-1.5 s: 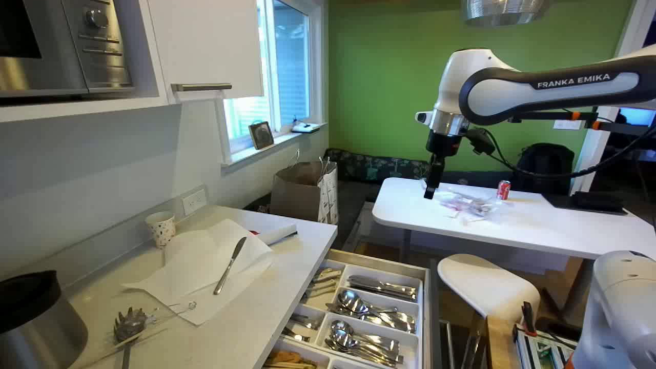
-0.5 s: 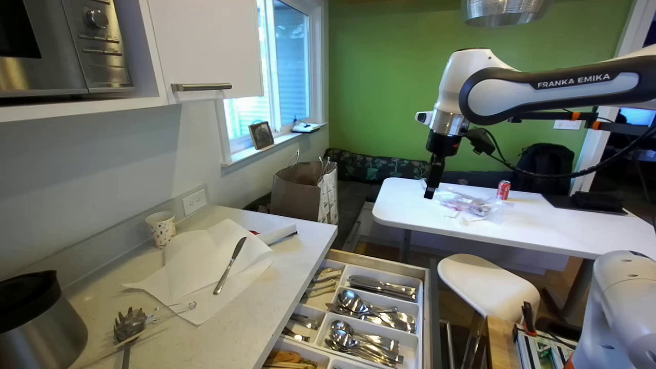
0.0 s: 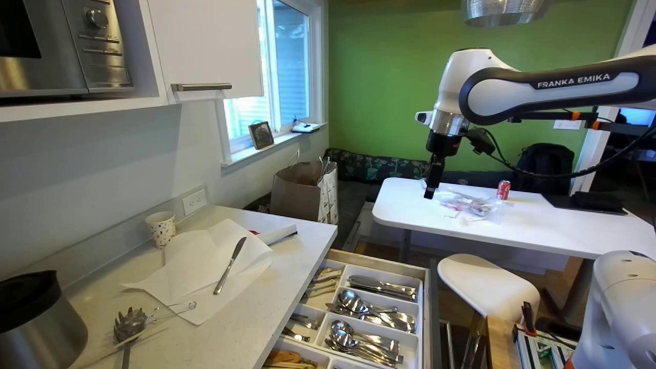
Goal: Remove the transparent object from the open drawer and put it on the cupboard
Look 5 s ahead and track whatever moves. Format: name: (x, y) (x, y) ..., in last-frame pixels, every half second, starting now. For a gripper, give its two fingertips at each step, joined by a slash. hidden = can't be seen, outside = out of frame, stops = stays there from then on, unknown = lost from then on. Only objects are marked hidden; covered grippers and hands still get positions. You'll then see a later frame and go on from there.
gripper: (429, 184)/(428, 198) (428, 184)/(427, 198) (393, 192)/(398, 209) (351, 223)/(359, 241) (339, 233)/(349, 251) (337, 262)/(346, 283) (341, 346)/outside outside outside outside outside

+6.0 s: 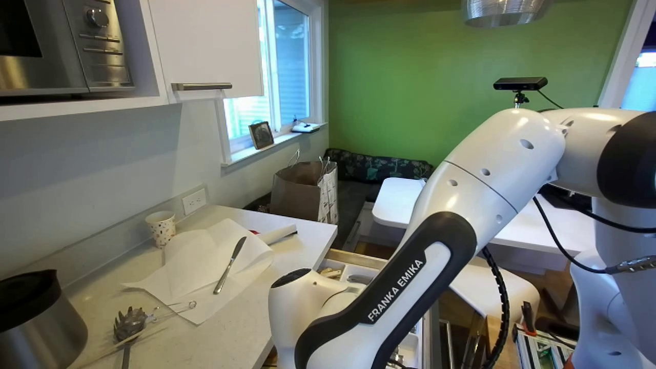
long transparent plastic case: hidden hidden hidden hidden hidden hidden hidden hidden hidden (237, 361) (226, 345)
gripper: outside outside outside outside outside outside outside outside outside outside (238, 329)/(222, 323)

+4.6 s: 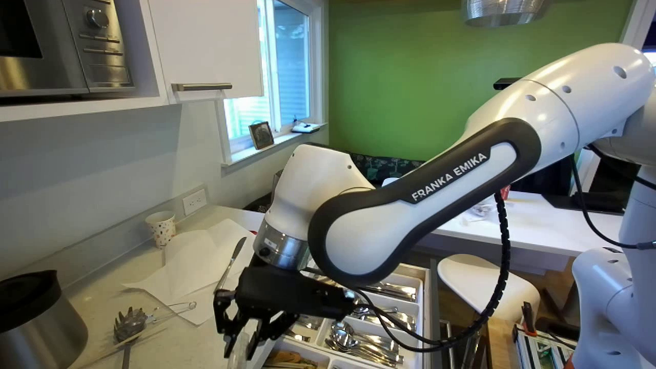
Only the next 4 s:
long transparent plastic case: (237, 361) (223, 342) (221, 333) (218, 333) (212, 343) (211, 350) hidden hidden hidden
gripper: (248, 355)/(229, 353) (237, 330)/(221, 324) (236, 322)/(220, 316) (234, 319)/(221, 314) (227, 332)/(214, 327) (227, 340)/(215, 334) (228, 342)/(203, 328) (244, 357)/(197, 347) outside

